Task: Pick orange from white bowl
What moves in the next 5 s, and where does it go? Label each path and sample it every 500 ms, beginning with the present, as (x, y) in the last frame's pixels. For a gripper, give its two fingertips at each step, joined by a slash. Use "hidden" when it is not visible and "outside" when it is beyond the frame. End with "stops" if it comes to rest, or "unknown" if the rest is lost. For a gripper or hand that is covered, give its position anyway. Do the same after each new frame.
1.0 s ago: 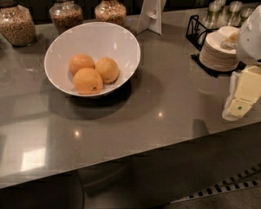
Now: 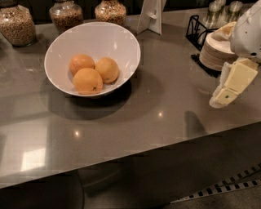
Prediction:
robot gripper: (214, 104)/(213, 36) (192, 90)/(191, 25) (172, 81)/(168, 19) (154, 74)/(145, 14) (137, 68)/(127, 11) (123, 65)/(113, 14) (115, 65)/(106, 29) (108, 68)/(100, 42) (107, 77)/(97, 50) (109, 81)/(97, 54) (112, 84)/(98, 56)

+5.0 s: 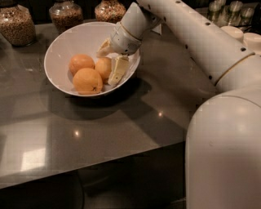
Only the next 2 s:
orange: (107, 70) (107, 70) (107, 70) (107, 67) (108, 59)
robot gripper: (112, 84)/(98, 56) (111, 84)/(99, 58) (111, 84)/(99, 60) (111, 82)/(100, 57) (113, 74)/(101, 49)

